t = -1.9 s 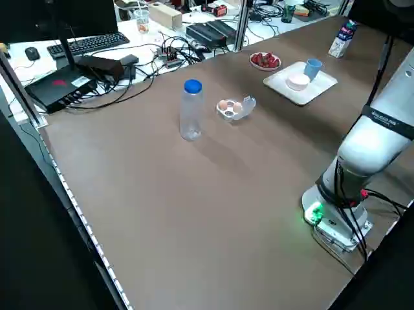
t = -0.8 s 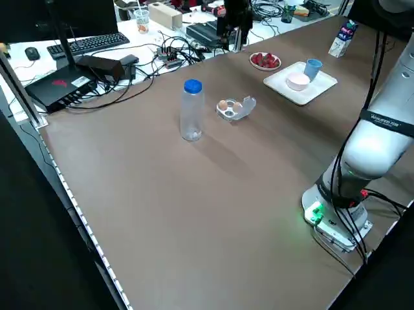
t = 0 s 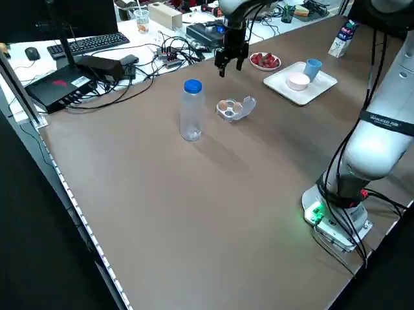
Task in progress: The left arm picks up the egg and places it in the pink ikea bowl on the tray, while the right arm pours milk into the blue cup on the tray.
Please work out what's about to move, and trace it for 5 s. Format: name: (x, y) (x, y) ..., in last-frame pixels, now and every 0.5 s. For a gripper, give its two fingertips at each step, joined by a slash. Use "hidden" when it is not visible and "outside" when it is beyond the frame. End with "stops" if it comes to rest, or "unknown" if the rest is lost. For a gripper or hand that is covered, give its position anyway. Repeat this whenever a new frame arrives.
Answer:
brown egg: (237, 107) (237, 107) (237, 107) (237, 106) (234, 103) (231, 100) (230, 99) stops
clear plastic egg box: (235, 110) (235, 110) (235, 110) (235, 109) (233, 105) (231, 101) stops
left gripper: (222, 76)/(239, 70) (220, 87)/(236, 80) (219, 98)/(232, 91) (218, 105)/(230, 99) (219, 107)/(229, 102) (220, 109)/(228, 104) (220, 108)/(227, 104) (219, 107)/(227, 103) (218, 106)/(226, 101) stops

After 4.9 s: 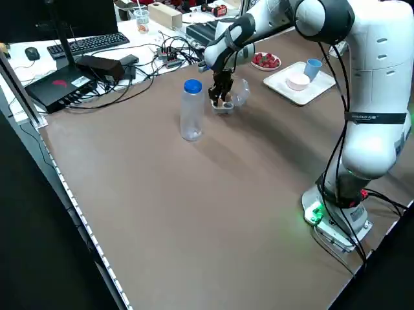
brown egg: (220, 103) (219, 102) (217, 100) (216, 97) (228, 78) (254, 65) (286, 59) (302, 62) (301, 72) (300, 77) (300, 82)
blue and white milk carton: (343, 39) (343, 39) (343, 39) (343, 39) (342, 39) (342, 37) (342, 35) (342, 30) (340, 26) (337, 26) (335, 26)
left gripper: (215, 105)/(224, 100) (214, 105)/(223, 99) (213, 102)/(222, 96) (211, 99)/(220, 93) (225, 81)/(232, 75) (251, 68)/(258, 63) (282, 62)/(289, 57) (299, 64)/(305, 60) (293, 69)/(299, 65) (279, 62)/(287, 57) (264, 54)/(275, 50)
right gripper: outside outside outside (339, 34)/(351, 39) (339, 34)/(350, 39) (338, 33)/(350, 37) (337, 30)/(349, 34) (336, 27)/(349, 30) (334, 23)/(347, 26) (331, 23)/(345, 26) (328, 23)/(342, 25)

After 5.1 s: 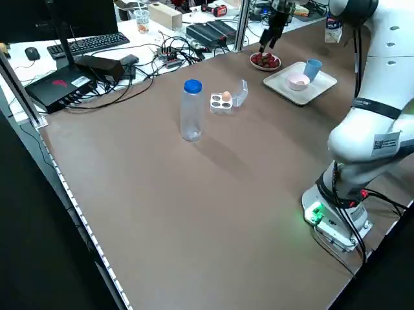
blue and white milk carton: (334, 26) (333, 29) (331, 31) stops
left gripper: (261, 52)/(272, 48) (251, 40)/(265, 36) (242, 28)/(259, 24) (235, 19)/(254, 15) stops
right gripper: (327, 23)/(342, 25) (327, 24)/(340, 28) (327, 25)/(338, 31) (327, 26)/(337, 33) stops

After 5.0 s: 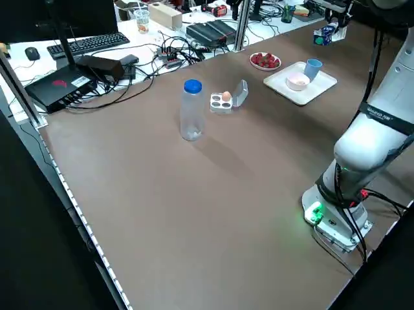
blue and white milk carton: (330, 34) (333, 25) (338, 18) (343, 18) (345, 23) (347, 29) (347, 31) (347, 32) (347, 34) (347, 37) (347, 40)
right gripper: (328, 26)/(336, 34) (329, 18)/(338, 25) (332, 13)/(344, 19) (337, 14)/(351, 18) (339, 19)/(353, 22) (341, 23)/(355, 27) (342, 26)/(356, 30) (343, 27)/(355, 31) (343, 29)/(355, 34) (343, 32)/(355, 37) (343, 34)/(356, 40)

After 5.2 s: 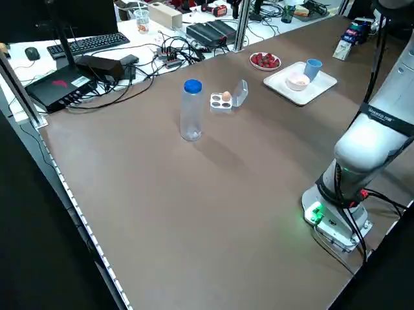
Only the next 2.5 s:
right gripper: (343, 36)/(356, 41) (343, 32)/(361, 41) (347, 27)/(364, 36) (352, 22)/(367, 30) outside outside

